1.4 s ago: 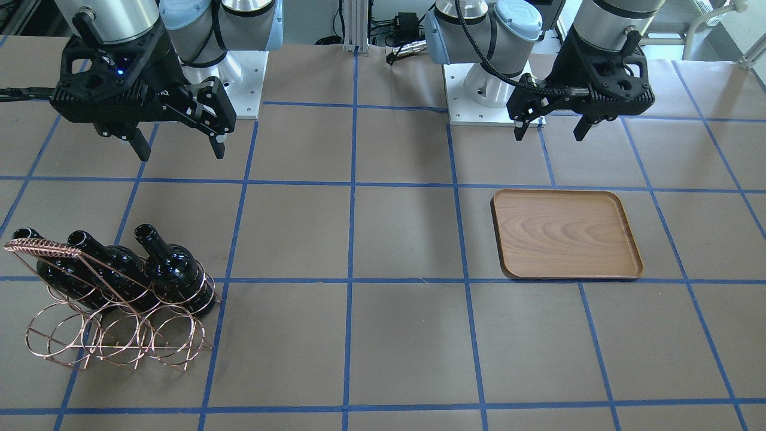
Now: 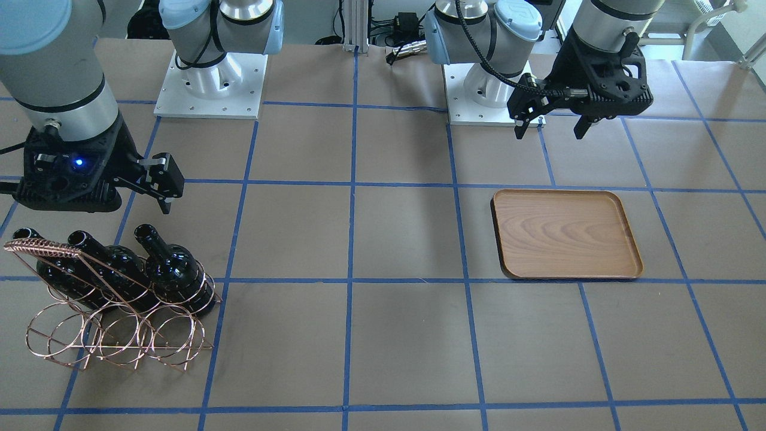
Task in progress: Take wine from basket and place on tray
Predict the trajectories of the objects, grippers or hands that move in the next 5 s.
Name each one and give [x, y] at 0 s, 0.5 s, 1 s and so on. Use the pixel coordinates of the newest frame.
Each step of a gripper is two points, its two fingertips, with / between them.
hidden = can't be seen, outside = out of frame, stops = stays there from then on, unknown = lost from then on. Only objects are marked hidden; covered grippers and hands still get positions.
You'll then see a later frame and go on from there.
dark wine bottle: [117, 273] [117, 273] [117, 273] [117, 273] [117, 273] [117, 273] [115, 273] [113, 273] [110, 273] [174, 247] [245, 219]
robot's right gripper: [164, 208]/[95, 207] [150, 184]/[77, 187] [113, 175]/[41, 181] [111, 179]/[47, 185] [109, 207]/[48, 212] [113, 231]/[55, 237] [116, 238]/[65, 243] [110, 246]/[78, 250] [95, 242]/[72, 243] [82, 217]/[57, 218] [73, 111]/[45, 111]

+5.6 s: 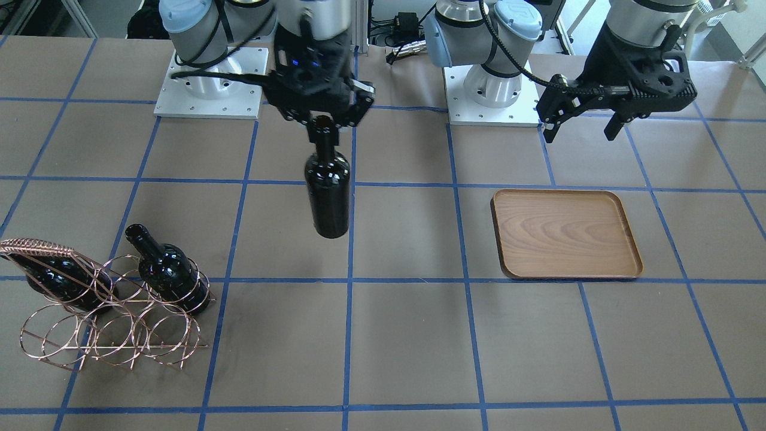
dark wine bottle: [328, 186] [357, 203] [384, 220] [383, 223] [382, 226] stops
robot's left gripper: [605, 138]/[549, 141] [631, 138]/[576, 141] [630, 139]/[575, 141] [626, 140]/[572, 143] [620, 143]/[567, 146] [587, 147]/[534, 148] [518, 153]/[463, 151] [454, 171]/[399, 168] [420, 195]/[367, 192] [406, 208]/[360, 204] [397, 209]/[365, 207]
robot's right gripper: [329, 139]/[308, 137] [392, 174]/[373, 172] [393, 184]/[376, 181] [392, 188]/[375, 185] [400, 191]/[367, 185] [387, 197]/[331, 193] [284, 210]/[218, 211] [263, 211]/[195, 211] [262, 211]/[194, 210] [238, 199]/[168, 198] [213, 169]/[142, 168]

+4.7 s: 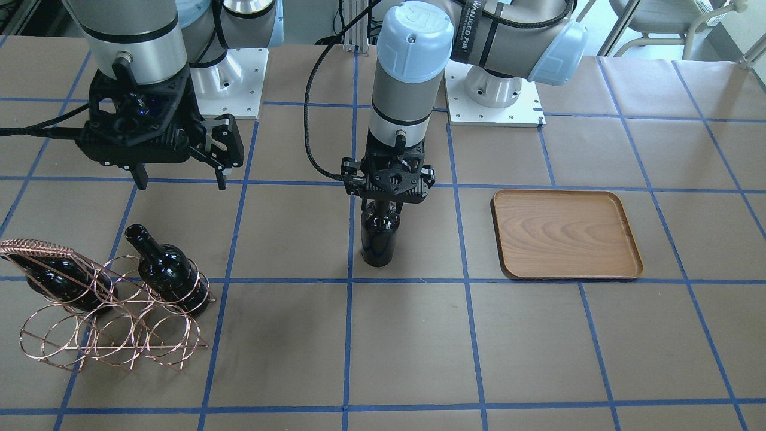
dark wine bottle: [381, 229] [380, 229] [379, 227] [389, 223] [440, 218] [497, 216] [555, 215] [595, 213] [595, 209] [590, 208] [586, 207]
robot's left gripper: [398, 210]/[365, 208] [396, 208]/[365, 205] [387, 205]/[366, 203] [394, 198]/[376, 196] [456, 193]/[436, 191] [559, 196]/[539, 195] [635, 193]/[615, 192] [632, 190]/[614, 189] [634, 189]/[617, 188] [631, 194]/[615, 193] [645, 192]/[607, 190]
robot's right gripper: [221, 187]/[149, 186] [211, 152]/[140, 151] [217, 146]/[147, 147] [218, 149]/[149, 150] [212, 178]/[144, 177] [214, 182]/[146, 181] [218, 166]/[149, 168] [222, 138]/[155, 139] [221, 140]/[155, 141] [223, 138]/[158, 139] [223, 149]/[159, 150]

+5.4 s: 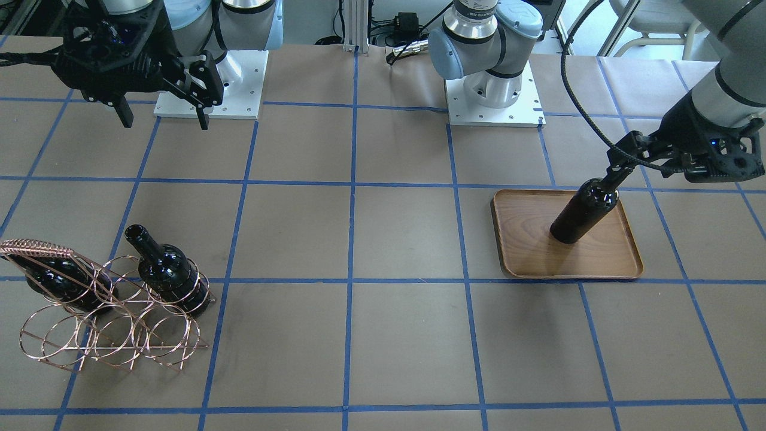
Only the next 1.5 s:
robot's left gripper: [659, 173]/[610, 176] [626, 156]/[572, 161] [599, 138]/[543, 138] [582, 142]/[524, 136]

